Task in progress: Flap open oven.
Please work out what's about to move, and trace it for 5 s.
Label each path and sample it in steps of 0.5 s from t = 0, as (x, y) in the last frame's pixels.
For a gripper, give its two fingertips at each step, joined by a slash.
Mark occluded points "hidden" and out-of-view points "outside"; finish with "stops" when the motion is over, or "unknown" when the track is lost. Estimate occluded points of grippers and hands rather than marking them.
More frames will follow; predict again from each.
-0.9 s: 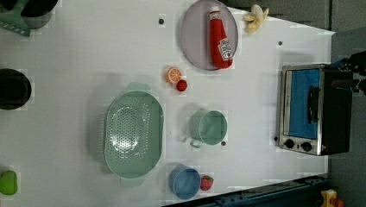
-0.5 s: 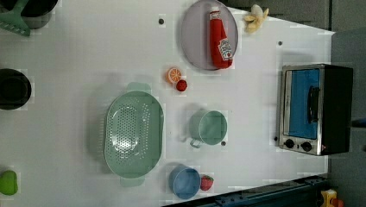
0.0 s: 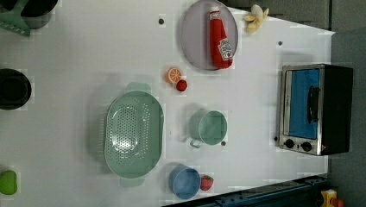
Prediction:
blue oven door with black handle: (303, 104) (303, 104) (303, 104) (303, 104) (303, 104) (303, 104) (303, 104) (303, 104) (301, 104) (294, 103) (282, 103)
black robot gripper: outside outside outside (333, 116)/(335, 117) (329, 114)/(331, 115) (322, 111)/(324, 112) (317, 107)/(318, 108) (315, 106)/(316, 108) (310, 106)/(312, 107) (292, 103)/(293, 104) (268, 101)/(271, 102)

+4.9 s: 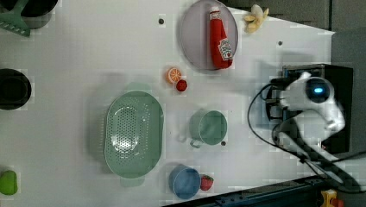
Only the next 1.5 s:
blue oven door with black handle: (283, 103) (279, 103) (276, 103) (273, 103)
black robot gripper: (269, 102)/(272, 103) (265, 100)/(267, 101) (260, 98)/(263, 99) (256, 96)/(259, 98)

